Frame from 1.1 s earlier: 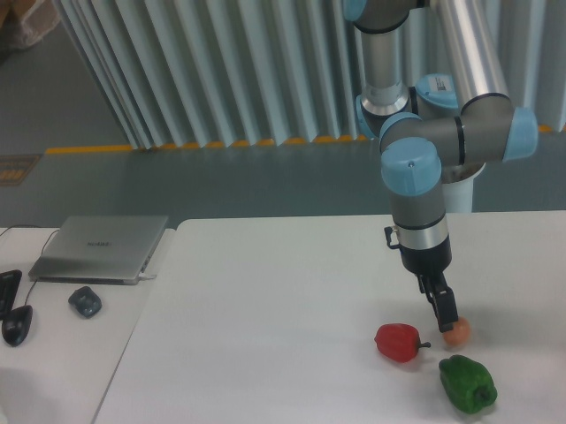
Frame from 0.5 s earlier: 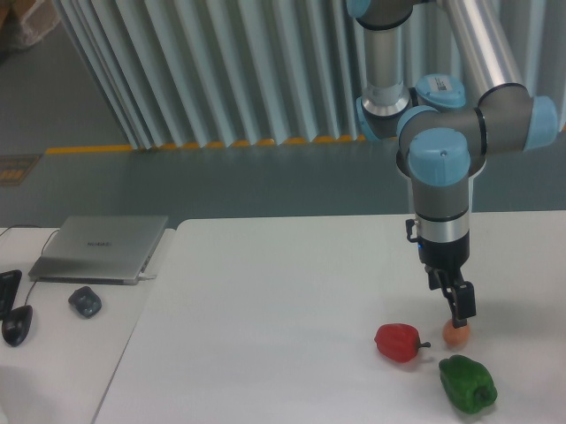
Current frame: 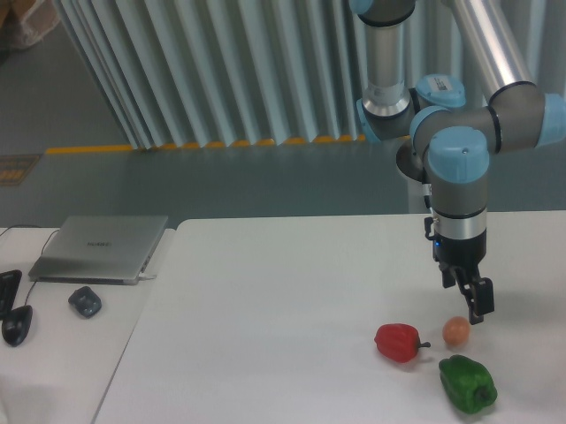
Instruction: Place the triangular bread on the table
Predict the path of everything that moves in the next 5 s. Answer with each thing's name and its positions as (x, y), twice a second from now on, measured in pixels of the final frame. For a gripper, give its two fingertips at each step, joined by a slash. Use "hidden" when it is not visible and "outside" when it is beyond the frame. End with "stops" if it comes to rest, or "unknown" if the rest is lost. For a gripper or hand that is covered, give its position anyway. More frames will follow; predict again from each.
gripper: (479, 319)/(453, 286) (522, 313)/(489, 284) outside/(559, 276) outside outside outside outside outside outside outside outside

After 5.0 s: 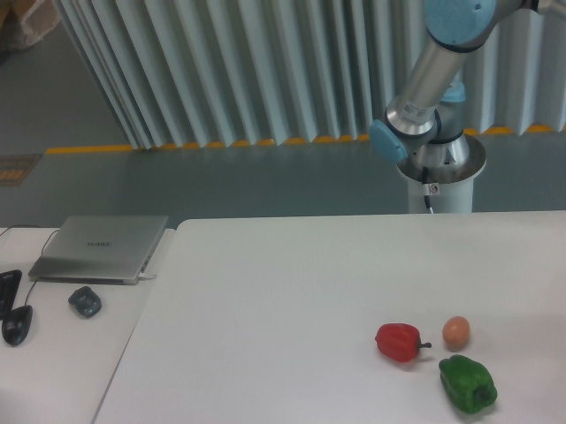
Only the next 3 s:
triangular bread: hidden hidden hidden (527, 276) (508, 281) (496, 283) (486, 284)
gripper: outside outside outside/(564, 260) (532, 274)/(521, 261) (516, 284)/(504, 271) (513, 287)/(497, 267) (531, 297)/(501, 261)

